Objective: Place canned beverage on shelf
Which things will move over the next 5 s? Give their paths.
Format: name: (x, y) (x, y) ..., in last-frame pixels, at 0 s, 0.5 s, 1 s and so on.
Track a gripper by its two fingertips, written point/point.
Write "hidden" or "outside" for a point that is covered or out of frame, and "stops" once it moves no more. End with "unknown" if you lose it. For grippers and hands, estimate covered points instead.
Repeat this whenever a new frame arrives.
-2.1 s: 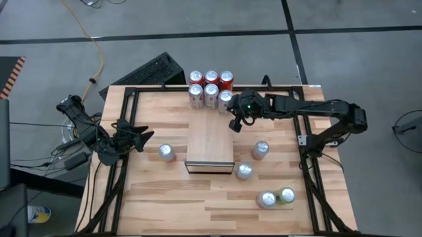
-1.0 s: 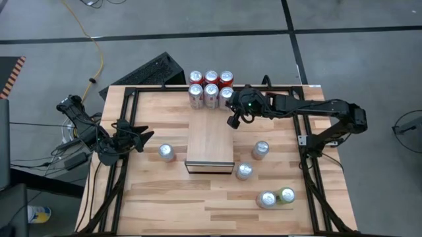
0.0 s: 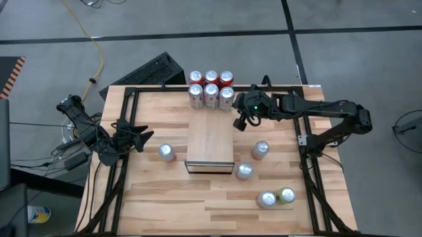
robot's right gripper: (232, 105)/(232, 105) (230, 102)/(230, 102) (229, 100)/(229, 100) (225, 107)/(225, 107) (223, 110)/(223, 110) (223, 107)/(223, 107) (222, 105)/(222, 105) (222, 103)/(222, 103) (220, 104)/(220, 104) (238, 115)/(239, 111) (255, 143)/(259, 128)

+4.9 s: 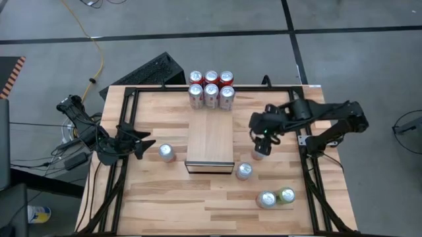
silver can with orange base: (260, 150) (260, 150) (259, 150) (259, 149) (258, 146) (253, 116) (236, 118) (227, 129) stops
robot's right gripper: (254, 140)/(258, 126) (264, 151)/(269, 137) (262, 152)/(266, 138) (260, 153)/(264, 140) (259, 148)/(261, 139) (256, 119)/(259, 109) (239, 121)/(238, 110) (233, 133)/(228, 122) (231, 134)/(225, 121) (226, 132)/(219, 116) (228, 127)/(224, 110)

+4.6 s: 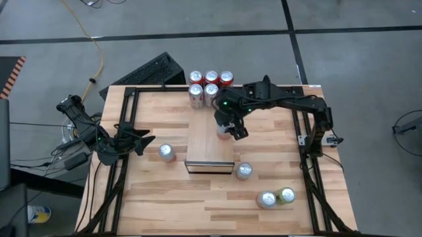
silver can with orange base: (224, 129) (224, 128) (224, 128) (223, 126) (221, 124) (219, 122) (213, 119) (206, 117) (203, 116) stops
robot's right gripper: (224, 131)/(218, 116) (233, 124)/(232, 108) (235, 131)/(238, 123) (233, 128)/(234, 127) (229, 113)/(229, 113) (229, 126)/(229, 126) (223, 120)/(223, 120) (213, 117)/(213, 117) (214, 115)/(214, 115) (211, 110)/(211, 110) (211, 110)/(211, 110)

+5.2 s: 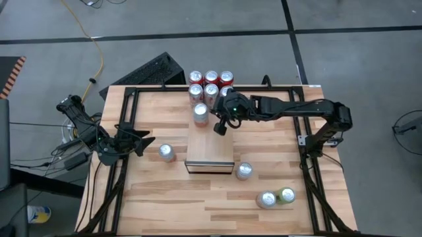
robot's left gripper: (151, 132)/(156, 138) (151, 132)/(156, 138) (151, 132)/(156, 138) (151, 132)/(156, 138) (151, 132)/(155, 138) (151, 132)/(155, 138) (151, 132)/(155, 138) (151, 132)/(155, 138) (151, 132)/(155, 138) (154, 138)/(157, 146) (158, 142)/(161, 153)
robot's right gripper: (210, 111)/(210, 111) (208, 108)/(208, 108) (208, 112)/(208, 112) (206, 111)/(206, 111) (205, 109)/(205, 109) (205, 116)/(205, 116) (205, 108)/(205, 108) (204, 117)/(204, 117) (205, 109)/(205, 109) (210, 116)/(210, 116) (218, 119)/(219, 113)

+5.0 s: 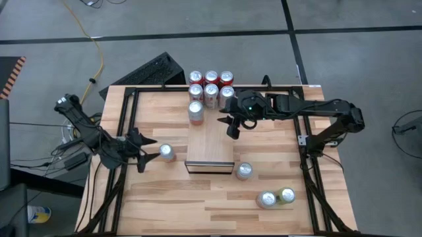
silver can with orange base: (167, 153) (167, 153) (167, 153) (166, 152) (166, 151) (166, 149) (165, 147) (163, 139) (163, 125) (172, 121) (187, 130)
robot's left gripper: (158, 142)/(161, 153) (163, 141)/(166, 155) (165, 141)/(168, 156) (165, 142)/(169, 155) (166, 145)/(170, 158) (168, 147)/(172, 158) (170, 147)/(175, 156) (161, 139)/(167, 149) (166, 121)/(174, 131) (172, 118)/(180, 126) (191, 130)/(198, 139)
robot's right gripper: (218, 119)/(219, 113) (217, 126)/(219, 115) (217, 126)/(219, 115) (217, 126)/(219, 115) (217, 122)/(220, 111) (218, 117)/(221, 107) (217, 121)/(220, 111) (216, 125)/(219, 114) (214, 112)/(217, 100) (215, 94)/(218, 81) (215, 92)/(218, 80)

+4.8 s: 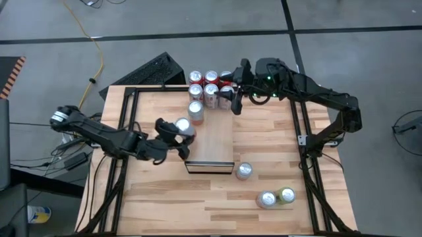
silver can with orange base: (185, 129) (190, 131) (195, 133) (196, 135) (196, 135) (196, 136) (196, 136) (196, 136) (196, 135) (198, 137) (206, 142)
robot's left gripper: (186, 124)/(194, 133) (194, 132)/(202, 142) (194, 128)/(204, 140) (194, 127)/(202, 141) (182, 128)/(190, 143) (176, 130)/(184, 144) (174, 134)/(181, 148) (170, 137)/(178, 150) (170, 134)/(178, 148) stops
robot's right gripper: (215, 92)/(218, 80) (215, 93)/(218, 81) (215, 93)/(219, 81) (218, 98)/(221, 86) (216, 112)/(217, 99) (200, 131)/(200, 118) (194, 143)/(192, 125) (194, 140)/(193, 122) (195, 141)/(194, 123) (196, 138)/(196, 124) (210, 146)/(205, 134)

